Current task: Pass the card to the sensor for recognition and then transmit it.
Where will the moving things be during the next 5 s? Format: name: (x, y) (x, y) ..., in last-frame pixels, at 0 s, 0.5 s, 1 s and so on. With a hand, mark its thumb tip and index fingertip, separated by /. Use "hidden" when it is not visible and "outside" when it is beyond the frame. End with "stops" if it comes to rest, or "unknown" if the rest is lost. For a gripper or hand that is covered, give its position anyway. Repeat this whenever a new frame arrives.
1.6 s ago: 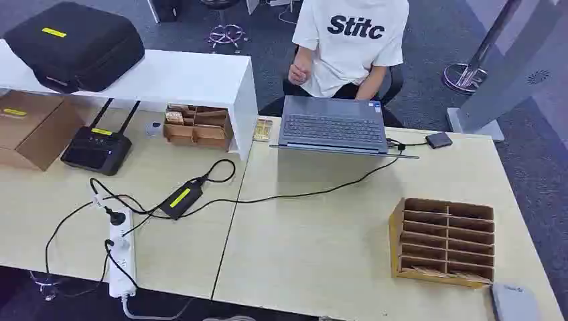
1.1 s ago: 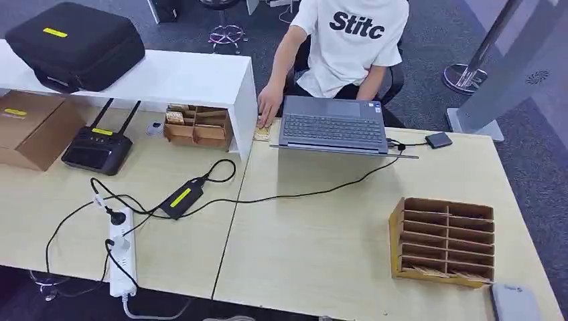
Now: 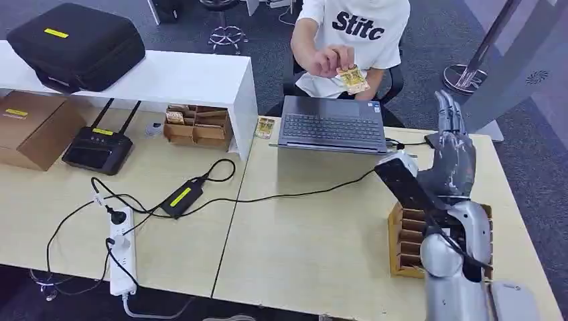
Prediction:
yellow printed card: (353, 79) (387, 92) (420, 105) (434, 114) (448, 124) (461, 134) (515, 183) (554, 233) (541, 277) hidden hidden
five-fingered robot hand: (401, 163)/(438, 92) (415, 140)/(442, 85) (430, 116)/(446, 78) (447, 125)/(457, 95) (464, 133)/(467, 113) (481, 142)/(477, 130) outside outside (555, 284)/(563, 276) outside (547, 320)/(548, 318)
human hand on the left: (341, 70)/(350, 67) (371, 82)/(380, 82) (402, 93)/(410, 96) (392, 93)/(400, 98) (382, 93)/(390, 99) (373, 93)/(380, 101) (365, 85)/(372, 90) (352, 75)/(358, 77) (318, 60)/(322, 63) (308, 63)/(308, 69) (304, 74)/(300, 82)

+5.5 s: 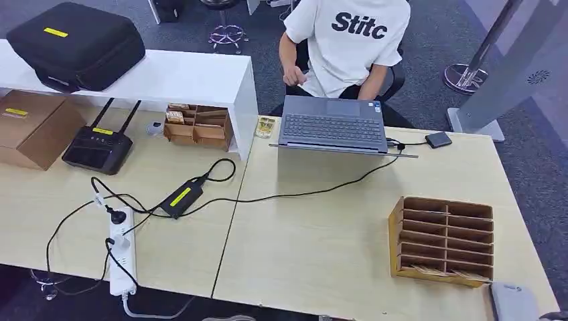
yellow printed card: hidden hidden hidden hidden (531, 274) (490, 211) (441, 127) (414, 98) (376, 104) (325, 115) (275, 126)
five-fingered robot hand: (541, 320)/(540, 317) (537, 320)/(534, 313) (532, 319)/(529, 309) (533, 311)/(528, 302) (541, 291)/(536, 280) (506, 215)/(499, 204) (451, 131)/(449, 119) (425, 103)/(427, 89) (422, 116)/(429, 89) (426, 137)/(441, 90) (430, 159)/(454, 92)
human hand on the left: (304, 76)/(301, 83) (304, 77)/(301, 84) (304, 78)/(301, 85) (312, 71)/(313, 78) (353, 61)/(359, 66) (389, 76)/(394, 84) (405, 90)/(405, 101) (400, 92)/(397, 104) (368, 100)/(364, 111) (326, 111)/(321, 123) (284, 123)/(277, 134)

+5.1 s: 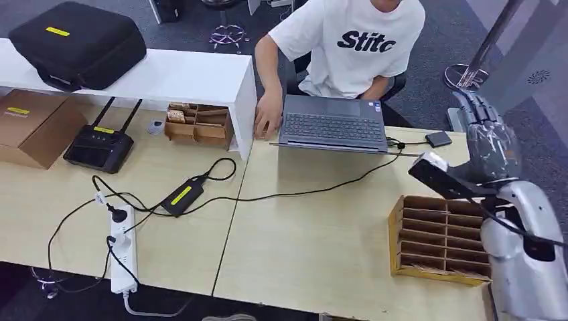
five-fingered robot hand: (430, 163)/(456, 92) (456, 206)/(490, 140) (459, 239)/(485, 179) (455, 232)/(475, 174) (451, 215)/(465, 159) (458, 215)/(472, 160) (465, 223)/(479, 168) (468, 227)/(483, 172) (471, 226)/(484, 174) (478, 224)/(482, 202) (478, 222)/(488, 191)
human hand on the left: (276, 125)/(268, 137) (277, 126)/(269, 137) (276, 125)/(268, 136) (288, 102)/(282, 112) (304, 73)/(300, 82) (309, 95)/(303, 100) stops

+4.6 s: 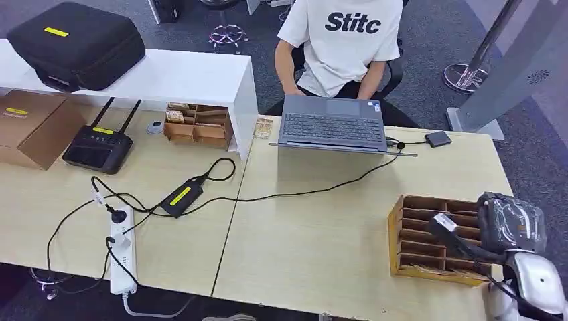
orange printed card: hidden hidden hidden hidden hidden hidden hidden hidden hidden (475, 204) (499, 177)
slotted cardboard organizer: (442, 241) (442, 241) (442, 241) (442, 241) (442, 241) (442, 241) (442, 241) (442, 241) (441, 240) (441, 231) (440, 224)
five-fingered robot hand: (479, 223)/(482, 209) (478, 221)/(489, 187) (477, 219)/(496, 164) (478, 218)/(501, 162) (479, 218)/(503, 162) (476, 220)/(497, 165) (470, 216)/(492, 163) (466, 211)/(489, 160) (470, 214)/(479, 190) (475, 213)/(476, 202) (496, 184)/(509, 173)
human hand on the left: (305, 95)/(299, 101) (305, 95)/(299, 101) (305, 95)/(299, 101) (305, 95)/(299, 101) (305, 95)/(299, 101) (305, 95)/(299, 101) (305, 95)/(299, 101) (305, 95)/(299, 101) (305, 95)/(299, 101) (308, 85)/(304, 92) (354, 82)/(359, 88)

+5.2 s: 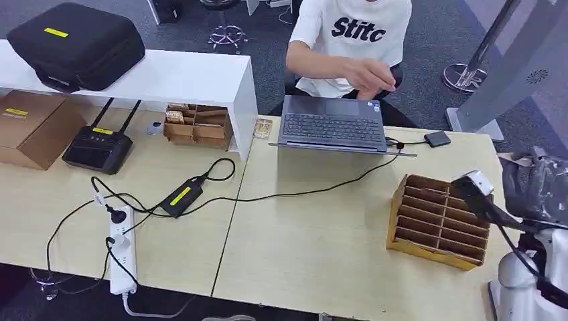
orange printed card: (516, 160) (489, 130) (458, 107) (392, 114) (264, 127) stops
five-fingered robot hand: (510, 166)/(531, 156) (486, 136)/(496, 125) (458, 113)/(459, 101) (421, 132)/(435, 108) (416, 179)/(470, 120) outside outside outside outside outside outside
human hand on the left: (383, 84)/(394, 89) (427, 96)/(439, 96) (453, 106)/(466, 102) (391, 108)/(398, 106) (289, 104)/(279, 115) (318, 99)/(313, 112) (347, 95)/(346, 109) (343, 94)/(341, 109) (343, 96)/(342, 109) (340, 95)/(338, 109) (323, 93)/(319, 101)

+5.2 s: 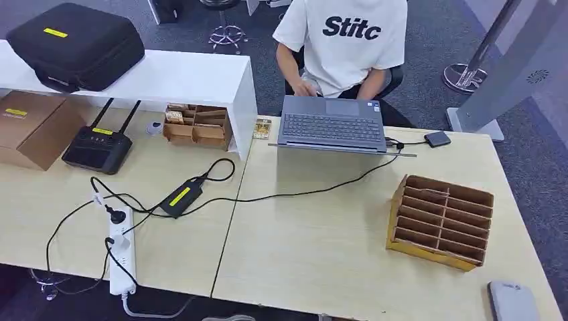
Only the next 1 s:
human hand on the right: outside (335, 95)/(339, 101) (339, 90)/(351, 99)

